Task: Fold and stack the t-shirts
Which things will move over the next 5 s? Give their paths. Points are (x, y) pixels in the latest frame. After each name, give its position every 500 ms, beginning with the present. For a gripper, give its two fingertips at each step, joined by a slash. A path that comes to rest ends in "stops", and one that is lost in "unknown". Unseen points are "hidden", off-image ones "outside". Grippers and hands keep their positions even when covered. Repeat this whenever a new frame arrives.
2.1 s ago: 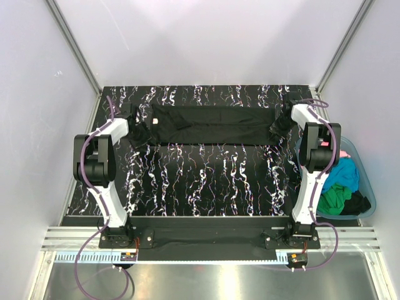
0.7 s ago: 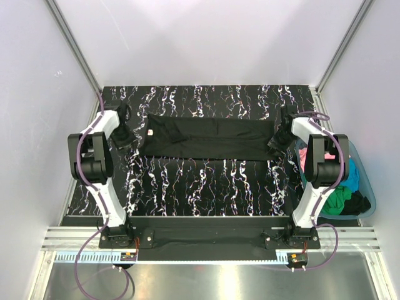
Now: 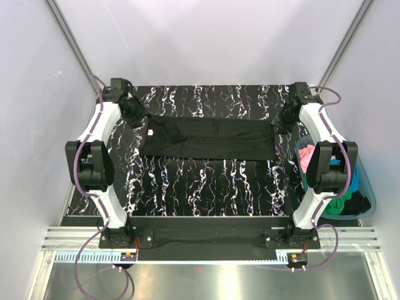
left gripper: (137, 127)/(147, 118) (149, 133)/(160, 123) (160, 137)/(172, 128) (166, 139)/(177, 129) (166, 137)/(177, 128) (164, 142)/(176, 131) stops

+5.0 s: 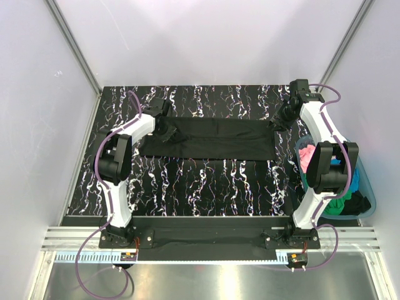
left gripper: (166, 142)/(177, 131) (167, 142)/(178, 132) (167, 142)/(178, 133) (170, 138)/(180, 128) (174, 131)/(183, 122) (177, 129)/(186, 121) (180, 128)/(188, 120) (163, 128)/(172, 120) (142, 153)/(154, 146) (136, 156)/(146, 148) (134, 155)/(144, 147)
right gripper: (270, 122)/(279, 131) (270, 122)/(279, 131) (270, 122)/(279, 131) (270, 121)/(279, 129) (270, 119)/(279, 128) (270, 118)/(279, 127) (269, 118)/(279, 126) (269, 118)/(278, 126) (263, 128)/(270, 134) (268, 141)/(275, 146) (270, 133)/(277, 139)

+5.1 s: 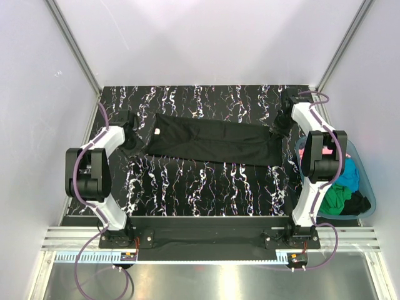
black t-shirt: (214, 141) (214, 141) (214, 141) (214, 141) (214, 141) (214, 141) (208, 139) (200, 134) (199, 134) (201, 142) (201, 156)
left gripper: (134, 155)/(144, 147) (136, 159)/(147, 149) (137, 159)/(148, 149) (139, 157)/(149, 148) (140, 153)/(148, 145) (142, 155)/(151, 145) (135, 142)/(142, 135) (128, 130)/(136, 124) (129, 133)/(138, 125) (129, 134)/(138, 126) (132, 136)/(142, 127)
right gripper: (271, 131)/(277, 137) (271, 145)/(278, 151) (274, 153)/(281, 159) (274, 150)/(282, 156) (272, 142)/(281, 149) (271, 138)/(279, 145) (271, 132)/(279, 140) (255, 133)/(264, 140) (253, 138)/(260, 143) (250, 162)/(256, 166) (241, 182)/(247, 187)

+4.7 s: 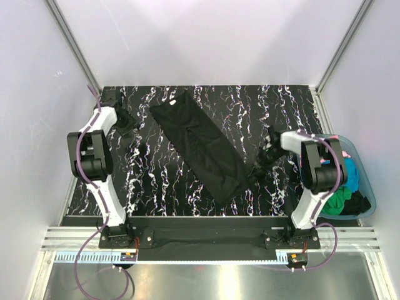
black t-shirt: (202, 148) (201, 156) (199, 152) (197, 147) stops
left gripper: (128, 135)/(138, 127) (142, 132)/(152, 123) (155, 123)/(163, 114) (160, 114)/(167, 106) (151, 130)/(161, 121) (151, 160)/(162, 152) (156, 186)/(167, 177) (163, 190)/(174, 182) (173, 196)/(185, 191) (171, 198)/(182, 192) (175, 200)/(187, 193)
right gripper: (249, 176)/(254, 180) (241, 177)/(248, 183) (238, 164)/(247, 170) (234, 147)/(244, 153) (218, 153)/(228, 156) (208, 166)/(218, 168) (207, 178)/(217, 177) (206, 181)/(216, 179) (206, 181)/(216, 179) (207, 180)/(217, 179) (206, 188)/(216, 186)

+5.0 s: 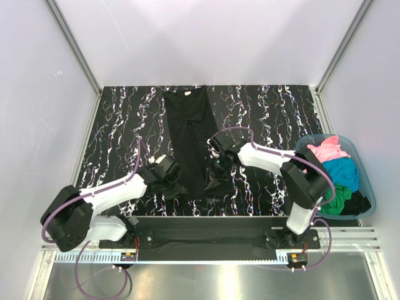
left gripper: (174, 199)/(187, 193) (177, 201)/(189, 194) (179, 202)/(189, 197) (174, 203)/(184, 197) (168, 204)/(179, 196) (166, 204)/(177, 196) (169, 203)/(181, 196) (167, 204)/(177, 197) (171, 205)/(181, 197) (175, 206)/(186, 199) (176, 206)/(185, 200)
right gripper: (206, 188)/(216, 186) (208, 191)/(217, 187) (219, 183)/(228, 181) (213, 188)/(222, 185) (208, 193)/(217, 189) (203, 194)/(212, 190) (201, 188)/(210, 185) (203, 194)/(213, 190) (217, 185)/(227, 185) (226, 190)/(236, 191) (230, 199)/(238, 197)

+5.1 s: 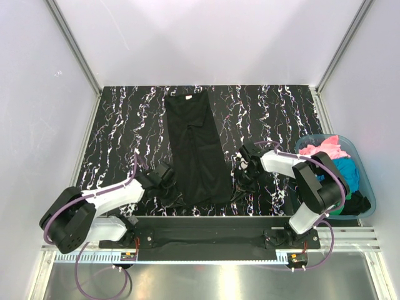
black t-shirt: (196, 151) (196, 151) (196, 151) (196, 150) (194, 146) (193, 137) (193, 131) (193, 129) stops
left gripper: (176, 206)/(184, 199) (174, 209)/(183, 203) (177, 209)/(185, 203) (177, 205)/(180, 202) (171, 192)/(175, 189) (168, 168)/(171, 166) (168, 145)/(170, 143) (167, 137)/(170, 135) (167, 132)/(169, 130) (167, 131)/(169, 128) (164, 130)/(169, 125)
right gripper: (231, 200)/(239, 197) (228, 199)/(237, 198) (228, 199)/(236, 198) (229, 195)/(233, 194) (224, 176)/(228, 175) (218, 156)/(221, 155) (217, 138)/(220, 138) (215, 131)/(218, 130) (214, 124)/(217, 124) (213, 123)/(216, 123) (211, 121)/(216, 122)

